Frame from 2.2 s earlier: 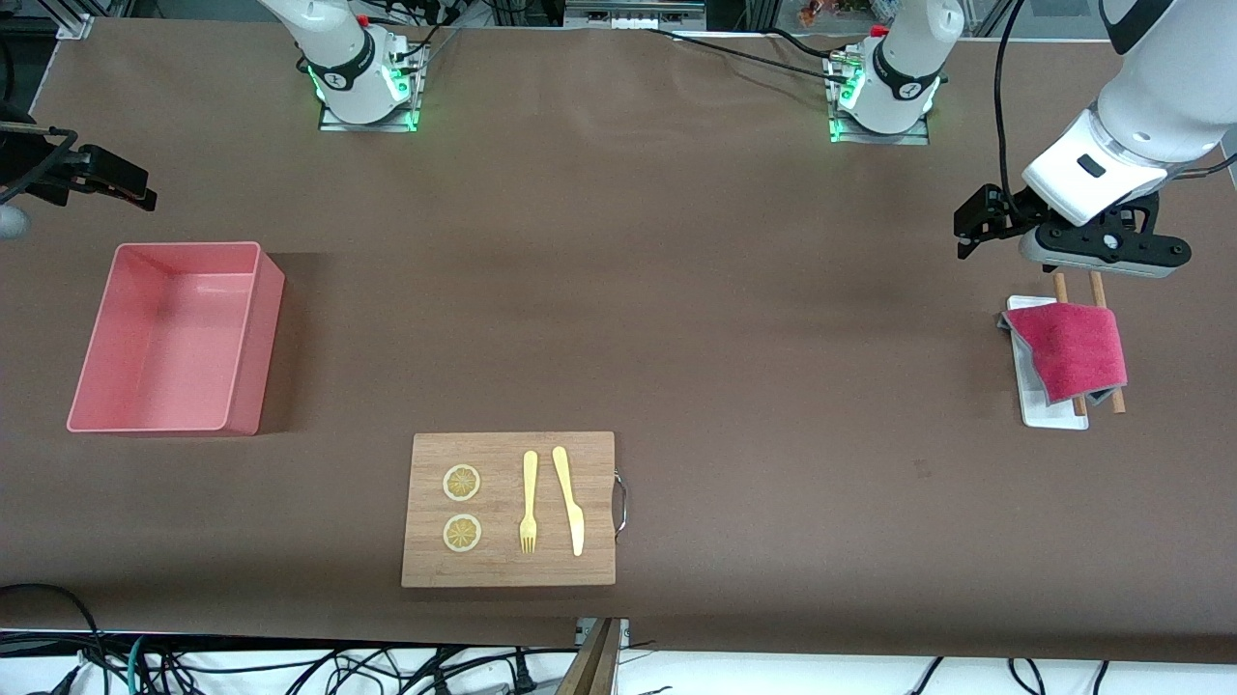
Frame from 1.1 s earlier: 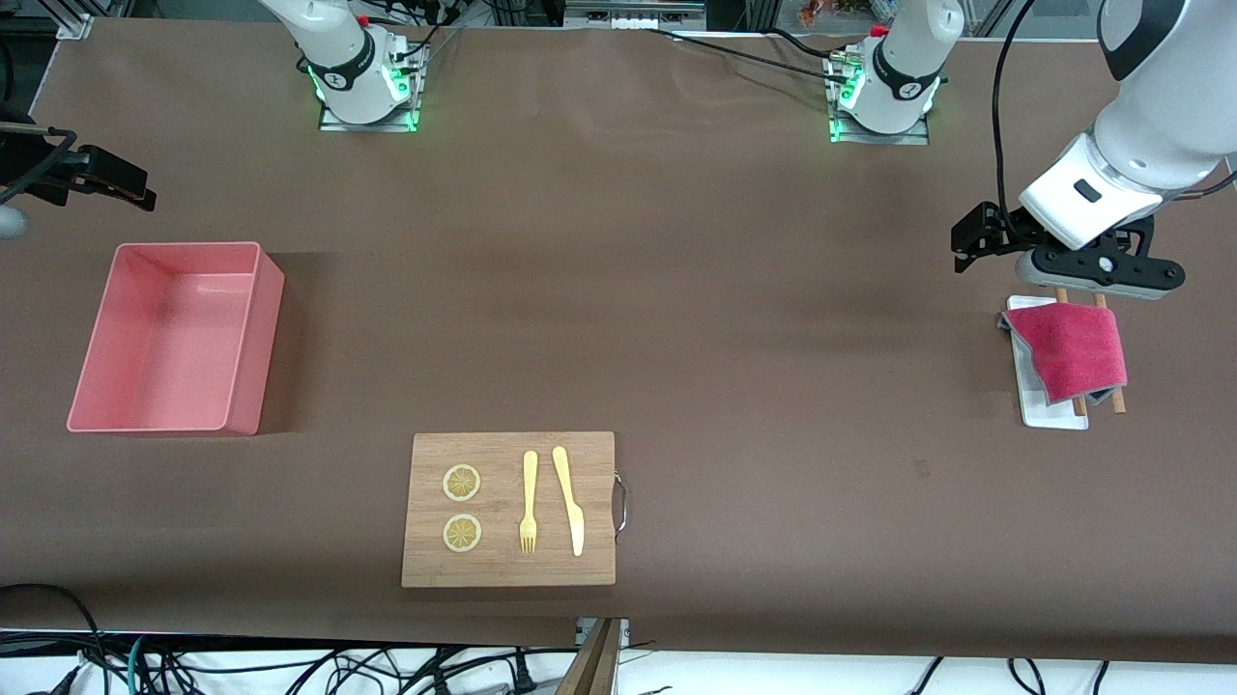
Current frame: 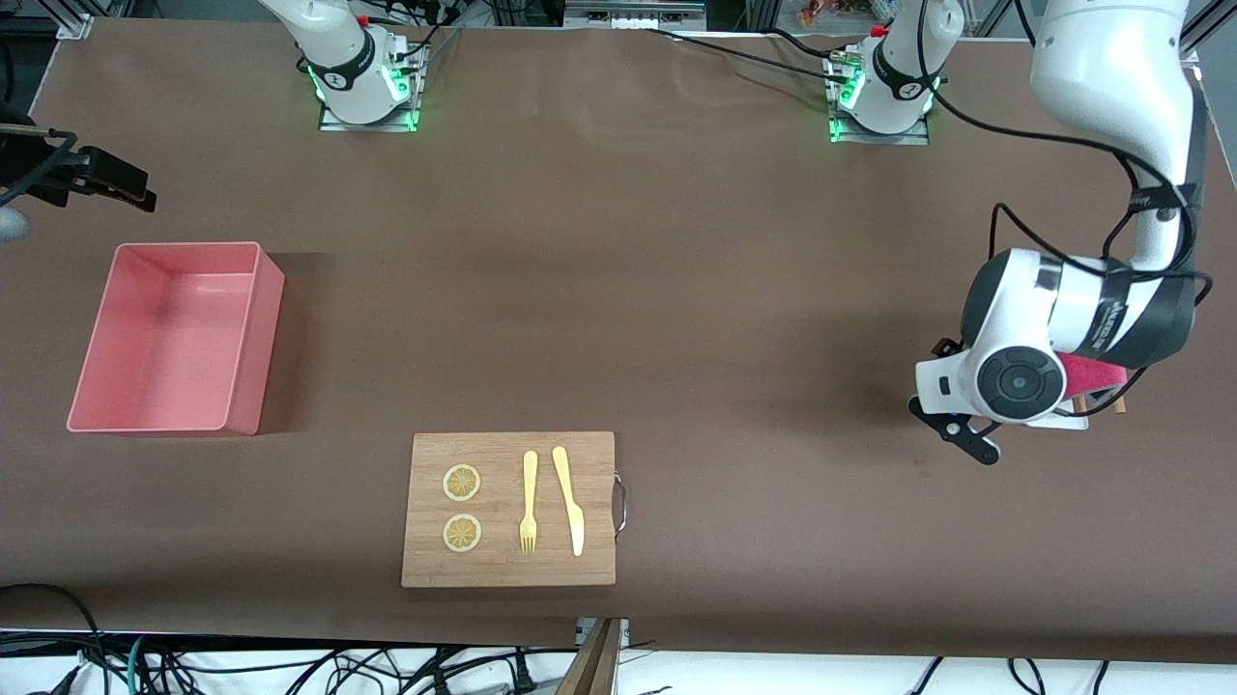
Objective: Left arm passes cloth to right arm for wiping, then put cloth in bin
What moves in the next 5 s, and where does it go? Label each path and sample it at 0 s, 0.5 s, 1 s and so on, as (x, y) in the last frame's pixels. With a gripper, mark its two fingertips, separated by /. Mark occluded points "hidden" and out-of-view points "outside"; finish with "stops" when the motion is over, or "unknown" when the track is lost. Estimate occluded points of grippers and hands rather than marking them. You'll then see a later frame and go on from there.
pink cloth: (1069, 351) (1069, 351) (1069, 351) (1069, 351) (1069, 351) (1069, 351) (1069, 351) (1054, 355) (1010, 366) (965, 376) (912, 383)
robot's left gripper: (956, 360)/(1009, 396) (975, 376)/(1021, 414) (1003, 392)/(1049, 429) (1016, 396)/(1059, 431) (1029, 394)/(1061, 423) (1034, 387)/(1058, 410) (1043, 394)/(1049, 399) (1044, 394)/(1045, 395) (1059, 399)/(1060, 400) (1057, 381)/(1058, 382) (992, 359)/(993, 360)
robot's right gripper: (69, 200)/(150, 205) (69, 200)/(150, 205) (72, 200)/(152, 205) (78, 203)/(156, 208) (78, 203)/(156, 208) (78, 203)/(157, 208) (78, 203)/(157, 208) (78, 203)/(157, 208) (78, 203)/(157, 208) (81, 206)/(159, 210) (123, 237)/(195, 240)

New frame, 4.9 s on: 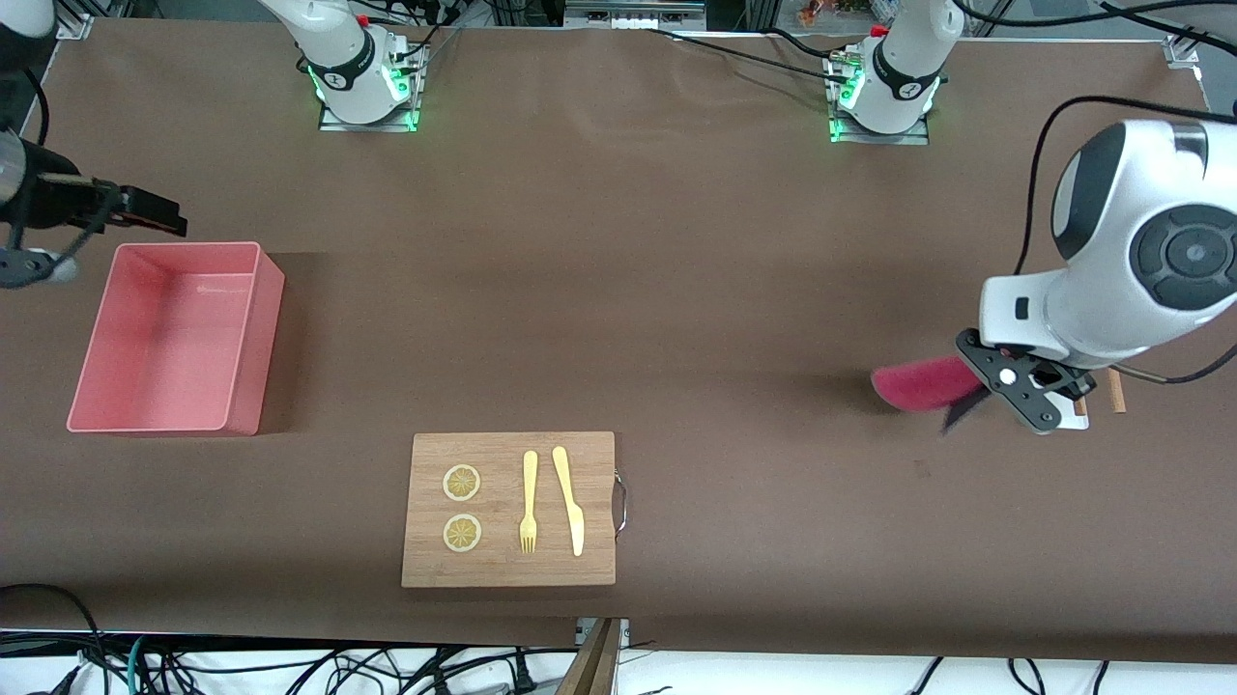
pink cloth: (932, 384) (858, 380) (761, 347) (713, 342) (654, 324) (641, 323) (645, 327) (663, 329) stops
robot's left gripper: (1014, 364)/(1015, 365) (912, 340)/(913, 341) (787, 304)/(788, 305) (700, 287)/(700, 288) (660, 288)/(661, 289) (637, 279)/(638, 280) stops
robot's right gripper: (106, 226)/(181, 229) (207, 274)/(273, 275) (317, 302)/(374, 317) (438, 308)/(481, 342) (529, 305)/(564, 347) (592, 302)/(622, 345) (603, 298)/(632, 342) (616, 288)/(645, 332) (624, 296)/(647, 329) (637, 300)/(652, 323) (653, 309)/(653, 310)

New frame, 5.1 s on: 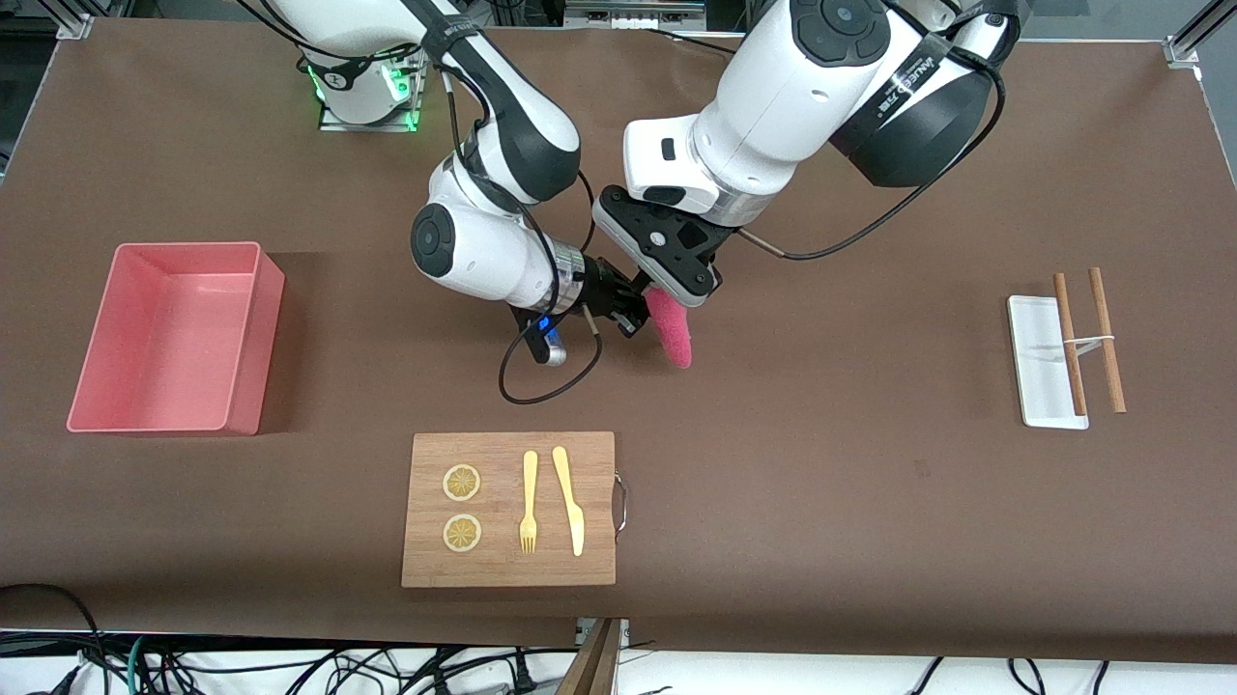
pink cloth: (669, 322) (657, 329) (632, 338) (550, 358) (467, 333) (431, 322) (376, 323) (333, 330) (347, 350) (424, 347) (521, 343)
robot's left gripper: (639, 283)/(640, 284) (639, 283)/(640, 284) (635, 279)/(645, 289) (621, 258)/(670, 306) (735, 252)/(801, 300) (847, 252)/(924, 288) (927, 243)/(1010, 267) (1039, 247)/(1120, 253) (1026, 233)/(1105, 234) (1016, 236)/(1096, 237) (1014, 237)/(1094, 238)
robot's right gripper: (653, 309)/(654, 310) (650, 315)/(650, 315) (607, 330)/(608, 330) (537, 317)/(537, 317) (426, 300)/(428, 300) (373, 288)/(374, 288) (296, 303)/(297, 303) (247, 306)/(248, 306) (311, 323)/(312, 323) (426, 341)/(427, 341) (535, 324)/(536, 324)

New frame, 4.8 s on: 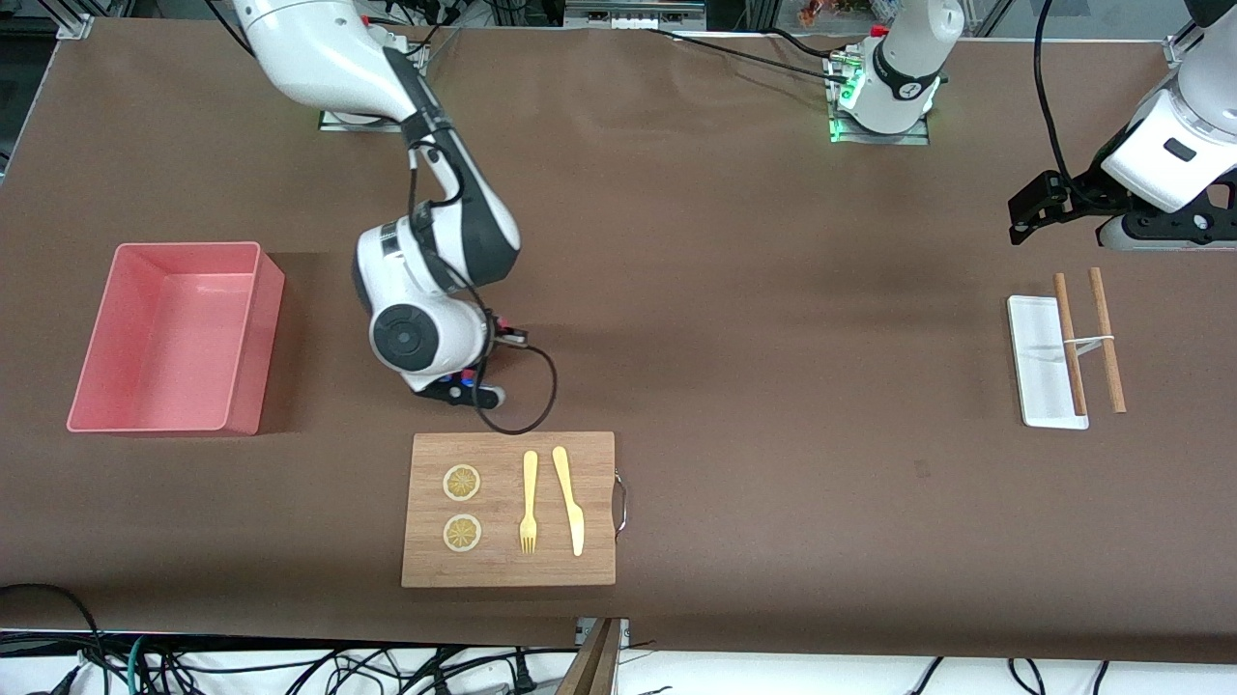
pink cloth: (491, 344) (562, 342) (482, 354) (378, 351) (241, 294) (194, 288) (166, 296) (179, 319) (192, 335) stops
robot's right gripper: (498, 332)/(499, 332) (537, 325)/(538, 325) (413, 342)/(414, 342) (305, 323)/(306, 323) (160, 249)/(161, 249) (38, 223)/(39, 223) (52, 254)/(53, 253) (102, 290)/(103, 290) (157, 324)/(158, 323) (201, 338)/(213, 336) (150, 336)/(200, 327)

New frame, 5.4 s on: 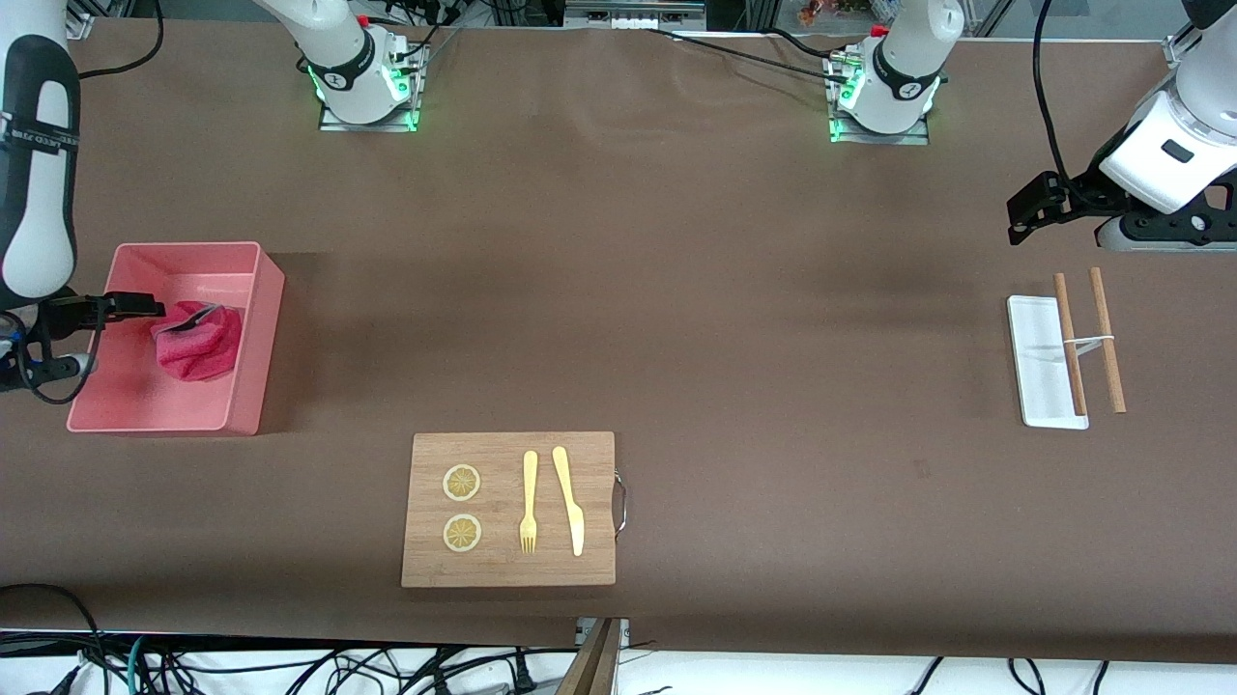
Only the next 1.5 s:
robot's right gripper: (104, 322)/(160, 310) (131, 323)/(190, 305) (109, 307)/(183, 281) (31, 229)/(119, 210)

